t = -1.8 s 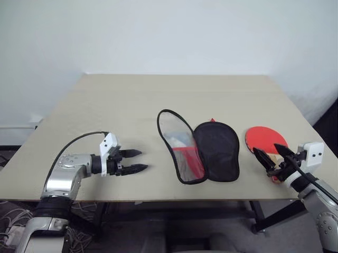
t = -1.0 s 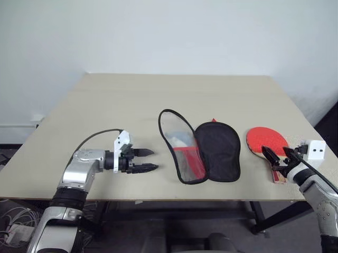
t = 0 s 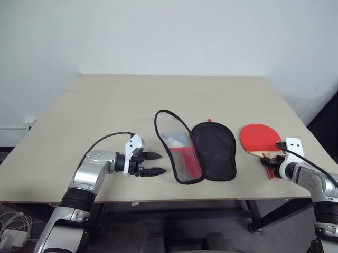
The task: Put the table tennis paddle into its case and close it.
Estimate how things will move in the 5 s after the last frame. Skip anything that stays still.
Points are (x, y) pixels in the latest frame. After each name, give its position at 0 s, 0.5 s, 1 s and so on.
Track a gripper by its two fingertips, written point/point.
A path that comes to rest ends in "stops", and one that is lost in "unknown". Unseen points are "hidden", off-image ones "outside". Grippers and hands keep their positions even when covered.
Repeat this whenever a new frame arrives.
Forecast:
red table tennis paddle: (262, 145) (248, 143) (233, 141) (220, 141) (213, 142) (214, 143) (215, 143) (217, 143) (217, 143) (218, 143) (220, 143)
red and black paddle case: (196, 149) (197, 149) (197, 148) (197, 148) (196, 148) (199, 148) (209, 149) (217, 149) (217, 149) (219, 149) (221, 149)
blue and white plush zipper charm: (174, 141) (174, 140) (175, 140) (175, 140) (175, 140) (175, 140) (175, 139) (175, 139) (176, 139) (179, 139) (183, 139)
left gripper: (162, 157)/(166, 171) (166, 157)/(170, 171) (170, 157)/(174, 171) (172, 157)/(177, 172) (173, 157)/(177, 172) (178, 158)/(182, 172) (201, 155)/(206, 169) (212, 152)/(217, 166) (204, 160)/(206, 162) (212, 160)/(215, 163) (221, 160)/(224, 163)
right gripper: (261, 159)/(273, 158) (247, 157)/(257, 156) (232, 156)/(242, 154) (219, 155)/(228, 153) (213, 156)/(223, 154) (211, 152)/(230, 150) (237, 140)/(259, 140) (256, 134)/(279, 135) (249, 137)/(271, 139) (251, 138)/(273, 140) (253, 140)/(275, 141)

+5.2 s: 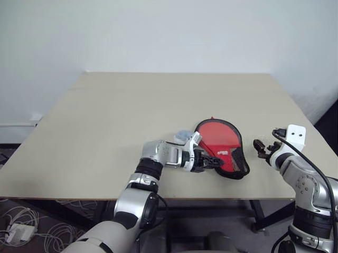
red table tennis paddle: (221, 143) (219, 149) (210, 160) (207, 164) (206, 164) (206, 164) (206, 164) (206, 166) (206, 167) stops
red and black paddle case: (222, 148) (220, 155) (210, 167) (206, 172) (205, 172) (206, 173) (206, 173) (205, 173) (206, 174) stops
blue and white plush zipper charm: (184, 139) (180, 141) (172, 144) (168, 145) (168, 145) (168, 145) (168, 145) (168, 146) (170, 148) (168, 150) (169, 144)
left gripper: (222, 160)/(224, 163) (214, 170)/(216, 173) (200, 184)/(201, 187) (192, 185)/(194, 189) (195, 172)/(200, 179) (204, 160)/(211, 173) (204, 157)/(211, 173) (201, 162)/(208, 180) (201, 164)/(209, 182) stops
right gripper: (254, 141)/(276, 142) (255, 142)/(277, 144) (255, 146)/(277, 148) (254, 146)/(275, 148) (251, 139)/(273, 141) (240, 126)/(261, 127) (213, 112)/(231, 111) (172, 129)/(178, 126) (164, 139)/(170, 134) (162, 142)/(168, 138) (166, 140)/(170, 137)

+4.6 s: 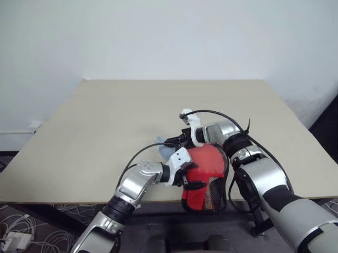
red table tennis paddle: (204, 169) (204, 169) (204, 169) (205, 168) (207, 168) (211, 168) (215, 170) (218, 172) stops
red and black paddle case: (204, 176) (204, 176) (204, 176) (205, 176) (206, 175) (210, 176) (214, 177) (217, 180) stops
blue and white plush zipper charm: (168, 149) (170, 143) (172, 136) (184, 128) (211, 123) (241, 134) (258, 156) (267, 175) (268, 179) (274, 183) (274, 185)
left gripper: (199, 166)/(207, 184) (199, 166)/(207, 184) (199, 166)/(207, 183) (198, 165)/(206, 183) (196, 162)/(204, 179) (199, 161)/(206, 178) (202, 162)/(208, 180) (207, 164)/(211, 182) (209, 165)/(213, 183) stops
right gripper: (164, 144)/(168, 140) (167, 139)/(171, 136) (170, 135)/(173, 133) (180, 127)/(184, 125) (206, 122)/(210, 120) (237, 135)/(242, 133) (254, 158)/(259, 156) (263, 179)/(268, 177) (263, 183)/(269, 180) (268, 180)/(276, 179) (267, 186)/(285, 184)

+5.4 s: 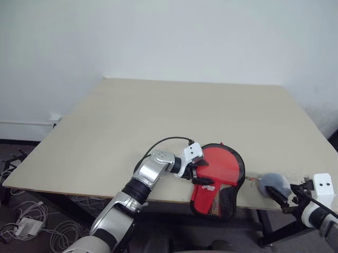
blue and white plush zipper charm: (274, 187) (270, 188) (260, 209) (247, 238) (246, 225) (243, 197) (243, 191) (246, 194) (240, 208) (226, 230) (239, 229)
left gripper: (209, 164)/(214, 182) (210, 165)/(215, 182) (210, 166)/(215, 183) (210, 166)/(215, 183) (209, 166)/(215, 183) (209, 165)/(214, 182) (208, 164)/(214, 182) (207, 163)/(213, 180) (200, 155)/(207, 170) (190, 145)/(197, 158) (188, 143)/(196, 156)
right gripper: (265, 187)/(290, 185) (265, 186)/(275, 187) (256, 207)/(264, 208) (244, 242)/(252, 242) (244, 228)/(252, 227) (241, 199)/(249, 197) (233, 191)/(249, 182) (239, 173)/(258, 165) (250, 159)/(269, 154) (261, 148)/(282, 146) (253, 153)/(269, 153)

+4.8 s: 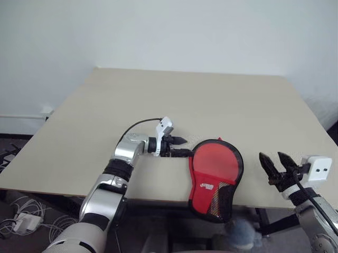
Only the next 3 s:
red table tennis paddle: (215, 171) (212, 169) (210, 167) (209, 165) (221, 153) (237, 146) (249, 140)
red and black paddle case: (215, 179) (212, 177) (210, 175) (209, 173) (220, 160) (235, 151) (246, 144)
blue and white plush zipper charm: (240, 235) (237, 221) (227, 218) (218, 214) (230, 207) (236, 195) (241, 186)
left gripper: (187, 142)/(195, 154) (190, 145)/(197, 158) (190, 148)/(198, 162) (189, 151)/(197, 164) (189, 153)/(197, 166) stops
right gripper: (260, 153)/(278, 152) (242, 153)/(256, 155) (228, 155)/(238, 156) (229, 154)/(234, 153) (241, 145)/(244, 144) (255, 143)/(259, 141) (269, 143)/(273, 141)

